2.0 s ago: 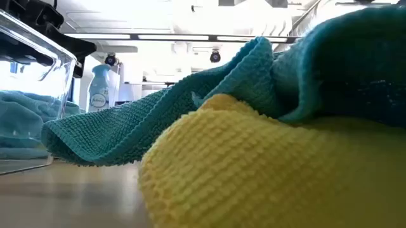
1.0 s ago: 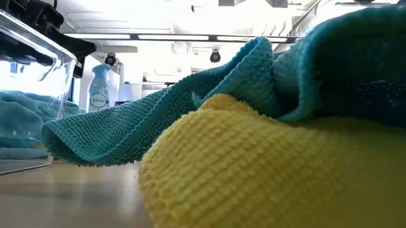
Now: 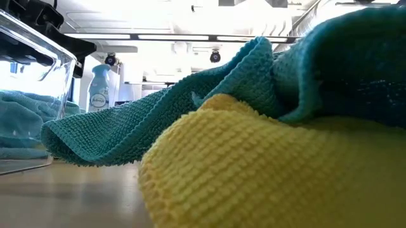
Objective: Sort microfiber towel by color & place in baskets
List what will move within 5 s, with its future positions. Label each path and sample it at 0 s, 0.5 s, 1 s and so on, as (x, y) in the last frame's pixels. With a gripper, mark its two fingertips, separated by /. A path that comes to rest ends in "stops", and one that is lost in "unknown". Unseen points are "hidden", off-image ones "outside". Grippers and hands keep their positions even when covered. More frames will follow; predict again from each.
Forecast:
robot's right gripper: (327, 77)/(327, 77) (327, 77)/(327, 77) (327, 77)/(327, 77) (327, 77)/(327, 77) (328, 74)/(328, 74) (317, 39)/(317, 39) (314, 37)/(314, 37) (359, 64)/(357, 65) (403, 117)/(385, 115) (398, 134)/(391, 133) (367, 85)/(367, 85)

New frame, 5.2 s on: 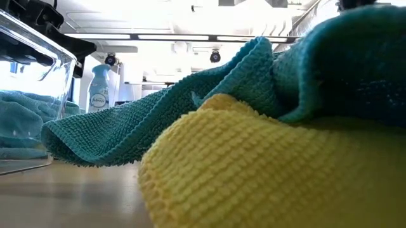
yellow microfiber towel: hidden (301, 35) (293, 51) hidden hidden hidden hidden hidden hidden hidden hidden
robot's right gripper: (335, 48)/(335, 48) outside (291, 23)/(291, 23) (294, 60)/(294, 60) (294, 80)/(294, 80) (292, 124)/(292, 124) (287, 146)/(291, 146) (284, 147)/(294, 147) (287, 109)/(296, 110) (277, 90)/(286, 92) (295, 71)/(298, 74)

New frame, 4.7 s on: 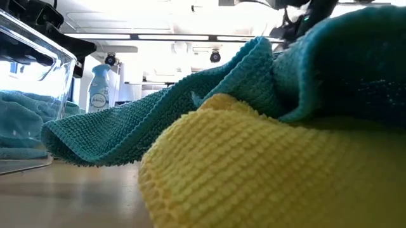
teal microfiber towel: (35, 118) (35, 118) (35, 118) (35, 118) (35, 118) (35, 118) (35, 120) (38, 113) (64, 65) (59, 30) (26, 18)
robot's left gripper: (97, 48)/(97, 48) (100, 38)/(100, 38) (132, 36)/(132, 36) (134, 34)/(134, 34) (94, 62)/(103, 60) (51, 85)/(62, 86) (30, 117)/(42, 120) (38, 109)/(38, 109) (84, 11)/(84, 11) outside outside
robot's right gripper: (285, 84)/(293, 87) (303, 70)/(303, 70) (316, 80)/(316, 80) (327, 74)/(327, 74) (340, 72)/(340, 72) (347, 71)/(347, 71) (343, 71)/(343, 71) (334, 80)/(334, 80) (338, 88)/(338, 88) (346, 102)/(346, 102) (346, 102)/(346, 102)

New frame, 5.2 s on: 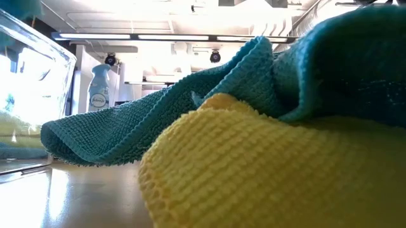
teal microfiber towel: (13, 14) (13, 58) (3, 110) (6, 111) (7, 114) (7, 116) (6, 117) hidden (11, 116) stops
robot's left gripper: outside outside outside outside outside outside outside outside outside outside (39, 23)/(48, 18)
robot's right gripper: (346, 102)/(346, 102) (346, 102)/(346, 102) (344, 101)/(344, 101) (343, 99)/(343, 99) (336, 95)/(336, 95) (334, 94)/(334, 94) (334, 94)/(334, 94) (334, 94)/(334, 94) (335, 95)/(335, 95) (333, 94)/(333, 94) (319, 78)/(319, 78)

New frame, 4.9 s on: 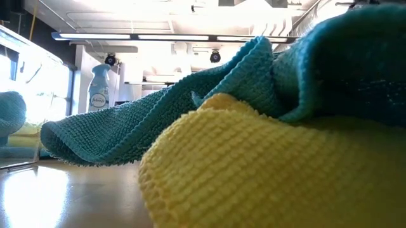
teal microfiber towel: hidden hidden hidden hidden hidden hidden hidden (285, 60) (296, 50) (279, 46) (272, 41)
robot's left gripper: (9, 18)/(22, 13) (81, 58)/(84, 52) (88, 71)/(90, 65) (91, 72)/(92, 66) (91, 72)/(92, 66) (91, 72)/(93, 66) (100, 65)/(102, 58) (135, 30)/(137, 19) (186, 6)/outside outside (261, 4)/outside
robot's right gripper: (326, 86)/(326, 86) (305, 61)/(305, 61) (343, 94)/(345, 94) (267, 73)/(274, 81) (227, 91)/(230, 95) (229, 141)/(230, 141) (234, 94)/(234, 94) (292, 35)/(292, 35) (301, 14)/(301, 14) (276, 11)/(276, 11) outside

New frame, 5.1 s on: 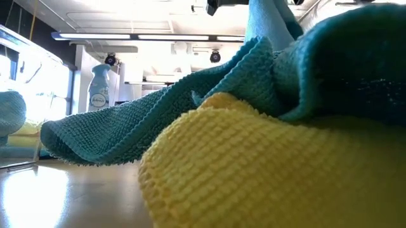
teal microfiber towel: (271, 39) (260, 41) (244, 43) (173, 29) (44, 33) hidden hidden hidden hidden hidden hidden
robot's left gripper: (260, 6)/outside (257, 27)/(263, 17) (251, 27)/(251, 27) (194, 10)/(194, 10) outside outside outside outside outside outside outside
robot's right gripper: outside outside (269, 11)/(269, 11) (299, 51)/(300, 58) (329, 83)/(328, 90) (332, 85)/(331, 92) (330, 85)/(330, 92) (330, 84)/(329, 92) (328, 77)/(327, 86) (324, 66)/(324, 77) (323, 68)/(322, 77)

